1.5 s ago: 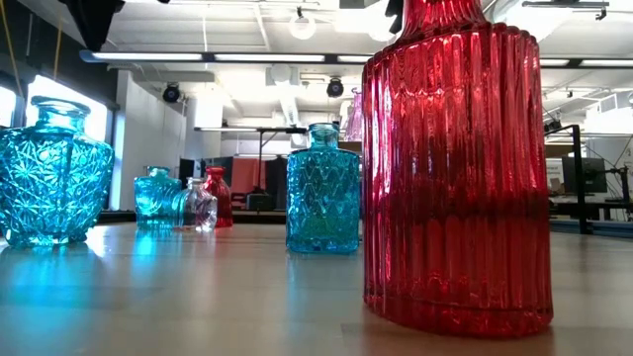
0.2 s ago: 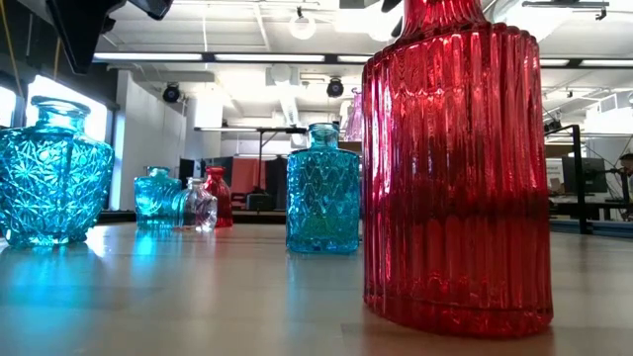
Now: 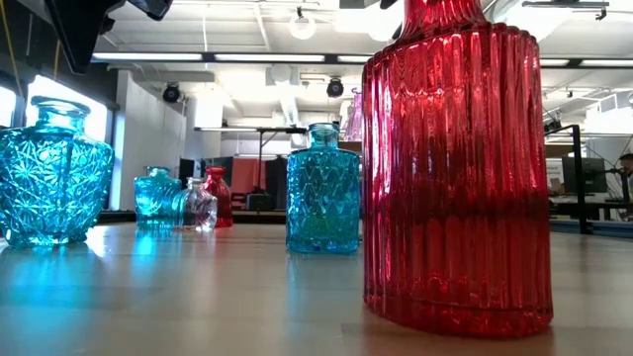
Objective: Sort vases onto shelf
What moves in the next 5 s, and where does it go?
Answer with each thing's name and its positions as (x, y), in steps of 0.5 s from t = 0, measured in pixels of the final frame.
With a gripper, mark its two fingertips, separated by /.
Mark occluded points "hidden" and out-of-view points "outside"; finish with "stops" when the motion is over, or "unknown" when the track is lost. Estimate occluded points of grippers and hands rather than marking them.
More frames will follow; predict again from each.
teal star-patterned glass vase: (52, 172) (48, 172) (44, 171) (44, 171) (46, 171) (68, 154) (117, 120) (212, 55) (274, 28) (293, 22) (299, 18)
robot's left gripper: (81, 70)/(83, 64) (68, 97)/(70, 92) (46, 118)/(48, 114) (53, 121)/(54, 118) (53, 119)/(54, 119) (61, 110)/(62, 109) (112, 77)/(113, 76) (194, 18)/(195, 15) outside outside outside
robot's right gripper: (380, 29)/(392, 54) (379, 21)/(394, 58) (379, 21)/(394, 58) (379, 21)/(394, 58) (378, 22)/(390, 57) (369, 17)/(384, 53) (370, 18)/(383, 54) outside/(359, 33) outside/(338, 10) outside/(333, 10) outside/(314, 22)

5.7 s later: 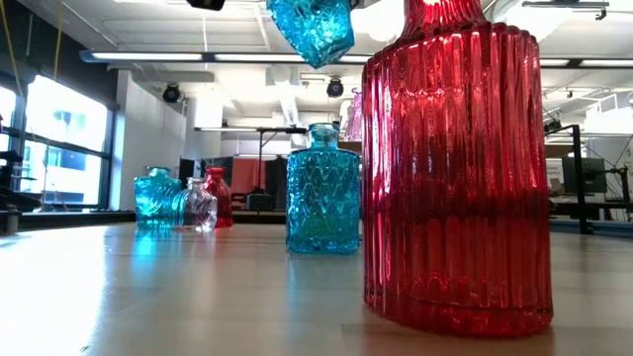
teal star-patterned glass vase: (310, 10) (313, 7) (315, 5) (319, 9) (322, 13) (323, 12) (320, 9) (316, 7) (313, 7) (315, 9) (326, 11)
robot's right gripper: (319, 1)/(302, 29) outside/(294, 21) (313, 0)/(298, 26) (317, 6)/(302, 30) (319, 11)/(304, 34) (318, 11)/(303, 34) (318, 10)/(304, 33) (314, 7)/(303, 33) (312, 4)/(303, 31) (312, 11)/(305, 37) (323, 4)/(319, 31)

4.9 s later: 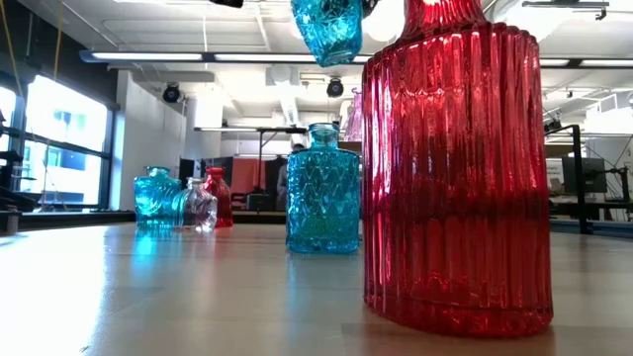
teal star-patterned glass vase: (325, 11) (328, 11) (353, 8) (388, 5) (421, 4) hidden (463, 4) (460, 4) (466, 6) (471, 22) (472, 42)
robot's right gripper: (322, 8)/(316, 34) (320, 18)/(329, 40) (342, 23)/(360, 37) (372, 22)/(395, 30) (404, 22)/(428, 28) (435, 18)/(459, 22) (454, 13)/(479, 15) outside (468, 1)/(489, 10) (462, 11)/(484, 19) (462, 37)/(483, 47)

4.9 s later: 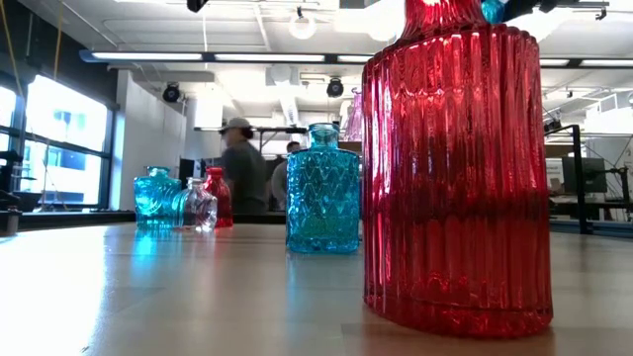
robot's right gripper: (462, 29)/(483, 39) (451, 71)/(474, 81) (436, 97)/(461, 103) (432, 113)/(458, 116) (431, 127)/(458, 129) (434, 129)/(462, 130) (431, 136)/(459, 137) (433, 137)/(461, 138) (429, 136)/(459, 137) (429, 137)/(462, 138) (428, 131)/(462, 133)

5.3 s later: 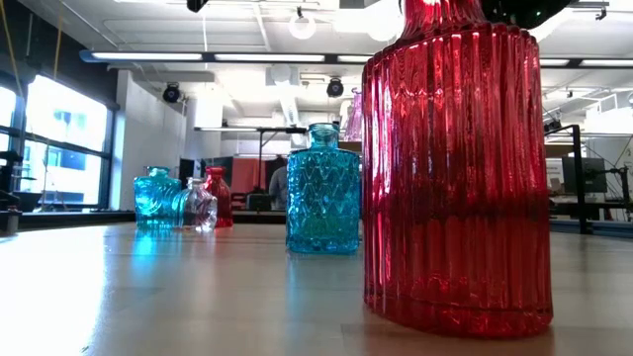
robot's right gripper: (430, 118)/(463, 120) (428, 87)/(460, 87) (459, 84)/(487, 84) (484, 98)/(512, 96) (496, 113)/(512, 109) (495, 117)/(500, 116) (493, 118)/(495, 118) (488, 122)/(491, 121) (487, 124)/(490, 124) (478, 106)/(480, 106) (440, 84)/(443, 86)

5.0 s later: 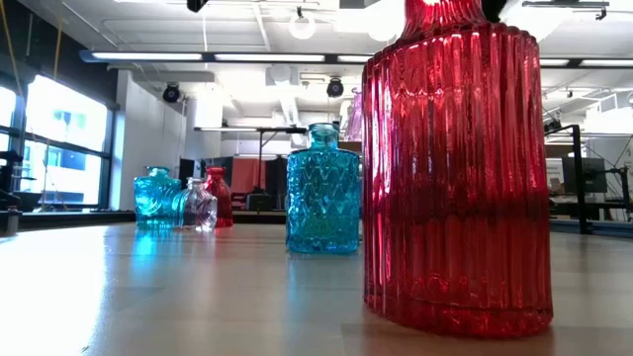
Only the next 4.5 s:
robot's right gripper: (440, 84)/(443, 86) (402, 72)/(405, 74) (367, 92)/(374, 98) (353, 125)/(368, 134) (354, 159)/(371, 167) (355, 173)/(372, 179) (359, 182)/(371, 186) (371, 182)/(371, 183) (392, 160)/(392, 160) (439, 114)/(439, 115)

